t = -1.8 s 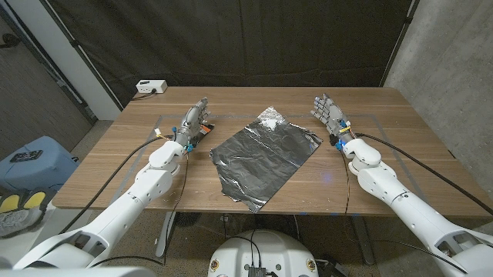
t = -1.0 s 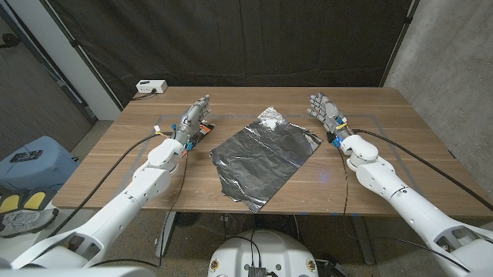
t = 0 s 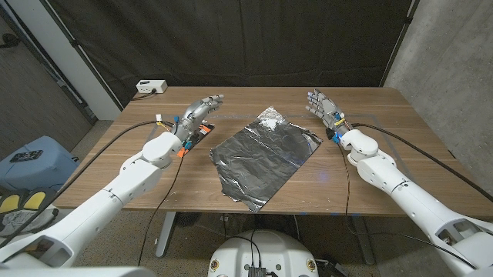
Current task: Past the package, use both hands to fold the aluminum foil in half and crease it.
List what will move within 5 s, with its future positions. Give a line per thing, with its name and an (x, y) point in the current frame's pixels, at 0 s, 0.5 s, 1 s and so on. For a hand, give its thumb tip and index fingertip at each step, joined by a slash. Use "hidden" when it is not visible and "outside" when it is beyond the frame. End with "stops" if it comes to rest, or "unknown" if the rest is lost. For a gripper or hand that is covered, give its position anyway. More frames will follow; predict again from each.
left hand: (219, 108)/(223, 95) (222, 111)/(230, 101) (227, 114)/(236, 108) (232, 118)/(241, 114) (231, 126)/(241, 121) (231, 134)/(240, 129) (231, 143)/(240, 137) (231, 149)/(240, 142) (231, 156)/(241, 146) (230, 162)/(241, 151) (227, 165)/(239, 154)
right hand: (307, 108)/(309, 93) (305, 105)/(307, 91) (304, 101)/(304, 87) (303, 96)/(302, 82) (303, 91)/(300, 78) (301, 89)/(294, 78) (298, 86)/(288, 78) (289, 85)/(285, 77) (280, 84)/(282, 77) (272, 83)/(278, 76) (270, 82)/(275, 75)

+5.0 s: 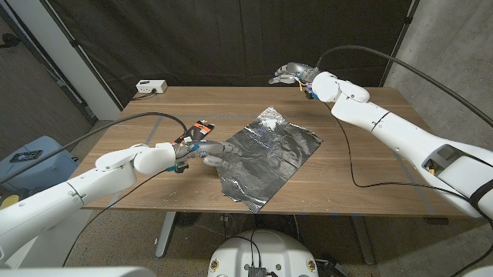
right hand: (270, 82)/(275, 75) (268, 82)/(274, 75) (267, 86)/(274, 79) (267, 93)/(273, 85) (267, 99)/(272, 91) (267, 104)/(271, 96) (266, 108)/(269, 100) (266, 110)/(268, 102) (267, 110)/(268, 103) stops

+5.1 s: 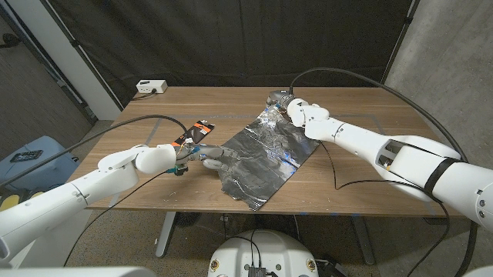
aluminum foil sheet: (264, 155) (265, 155) (267, 155) (267, 155) (267, 155) (267, 154) (267, 153) (269, 150) (271, 148) (274, 145) (277, 143)
left hand: (227, 168)/(238, 158) (227, 168)/(238, 158) (229, 169)/(239, 158) (229, 169)/(239, 158) (229, 169)/(239, 158) (229, 169)/(239, 158) (229, 168)/(239, 157) (231, 166)/(241, 155) (232, 164)/(243, 154) (235, 162)/(245, 152) (238, 161)/(248, 151)
right hand: (271, 109)/(268, 104) (272, 108)/(269, 103) (273, 105)/(270, 101) (274, 104)/(271, 100) (275, 103)/(272, 99) (274, 102)/(271, 97) (272, 101)/(269, 96) (268, 101)/(267, 96) (264, 101)/(264, 96) (260, 101)/(262, 95) (256, 101)/(259, 95)

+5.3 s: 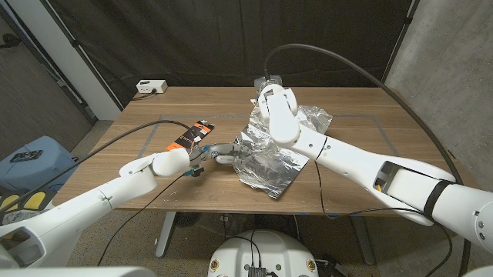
left hand: (239, 161)/(250, 151) (240, 158)/(250, 148) (242, 156)/(251, 145) (245, 155)/(253, 145) (247, 154)/(254, 143) (247, 152)/(253, 142) (244, 144)/(250, 135) (241, 140)/(248, 128) (241, 137)/(244, 125) stops
right hand: (254, 102)/(258, 96) (251, 105)/(256, 100) (248, 106)/(253, 102) (244, 110)/(250, 105) (242, 115)/(247, 110) (240, 118)/(246, 113) (240, 118)/(246, 113) (241, 119)/(246, 114) (243, 120)/(248, 116) (242, 119)/(247, 114) (237, 116)/(243, 110)

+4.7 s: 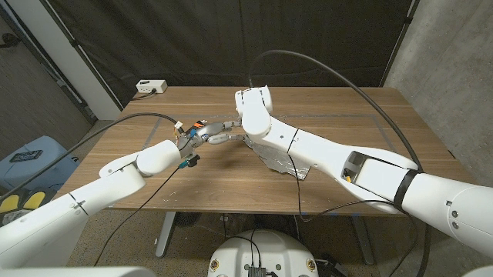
left hand: (242, 137)/(243, 124) (244, 137)/(246, 124) (248, 140)/(253, 127) (254, 145)/(260, 134) (257, 148)/(263, 139) (258, 150)/(264, 141) (259, 151)/(265, 143) (258, 151)/(265, 143) (257, 150)/(264, 142) (257, 149)/(265, 140) (259, 146)/(268, 137)
right hand: (241, 118)/(246, 113) (235, 115)/(241, 108) (234, 109)/(240, 100) (238, 103)/(244, 93) (243, 100)/(249, 92) (248, 100)/(255, 94) (254, 99)/(260, 95) (256, 104)/(262, 100) (258, 112)/(263, 109) (260, 121)/(264, 116) (262, 125)/(263, 120)

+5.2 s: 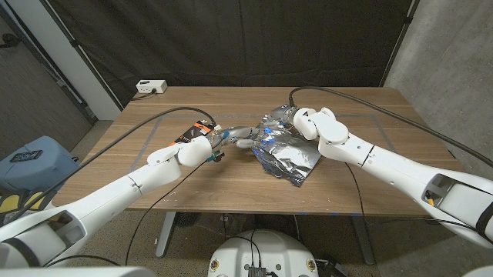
left hand: (260, 145)/(269, 135) (260, 141)/(268, 132) (260, 141)/(269, 131) (262, 141)/(270, 131) (261, 144)/(269, 135) (259, 148)/(266, 140) (256, 150)/(262, 145) stops
right hand: (263, 127)/(262, 122) (265, 129)/(262, 124) (266, 132)/(262, 125) (268, 133)/(263, 126) (270, 133)/(266, 126) (273, 132)/(268, 125) (275, 129)/(270, 124) (275, 126)/(272, 122) (276, 125)/(273, 122) (279, 129)/(277, 126) (283, 134)/(280, 130)

